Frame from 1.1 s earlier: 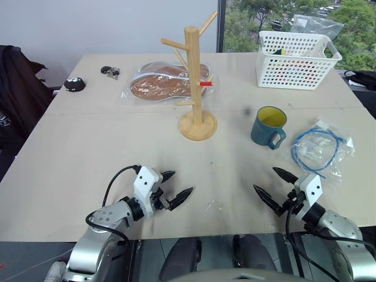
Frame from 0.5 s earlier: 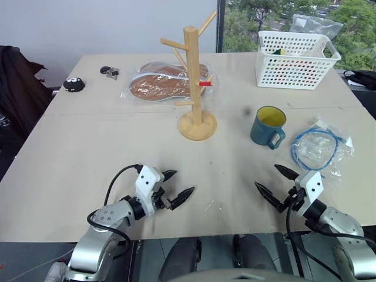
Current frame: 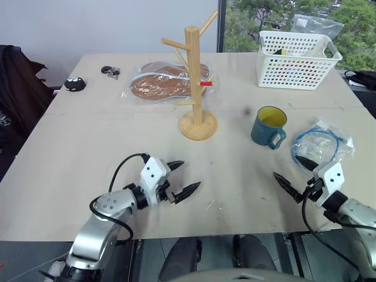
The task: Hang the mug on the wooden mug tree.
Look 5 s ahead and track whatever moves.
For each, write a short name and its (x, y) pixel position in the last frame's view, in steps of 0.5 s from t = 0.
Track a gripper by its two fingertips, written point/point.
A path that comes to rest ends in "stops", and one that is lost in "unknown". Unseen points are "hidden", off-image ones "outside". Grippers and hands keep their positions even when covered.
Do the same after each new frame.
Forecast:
teal mug with yellow interior: (269, 127) (269, 127) (269, 127) (269, 127) (270, 126) (271, 125) (271, 125) (272, 125) (271, 127) (256, 116) (232, 99)
clear plastic bag with blue cable: (321, 150) (319, 148) (332, 147) (364, 152) (363, 153) stops
left gripper: (184, 162)/(201, 182) (212, 156)/(223, 189) (213, 155)/(223, 188) (220, 151)/(228, 185) (218, 149)/(228, 182) (217, 148)/(228, 180) (216, 144)/(228, 175) (213, 137)/(227, 166) (207, 132)/(224, 157) (186, 121)/(210, 139) (163, 111)/(192, 124)
right gripper: (295, 156)/(273, 172) (307, 158)/(288, 168) (319, 163)/(314, 165) (368, 168)/(364, 171) (334, 154)/(326, 159) (300, 141)/(288, 146) (286, 134)/(275, 139) (289, 132)/(280, 136) (290, 126)/(284, 130) (273, 100)/(270, 104) (244, 70)/(242, 77)

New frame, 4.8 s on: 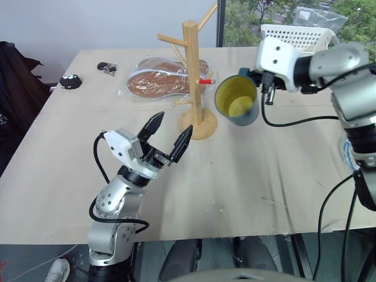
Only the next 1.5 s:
teal mug with yellow interior: (237, 98) (225, 100) (213, 101) (203, 102)
right gripper: (247, 72)/(246, 76) (240, 68)/(236, 79) (232, 63)/(226, 82) (237, 48)/(223, 79)

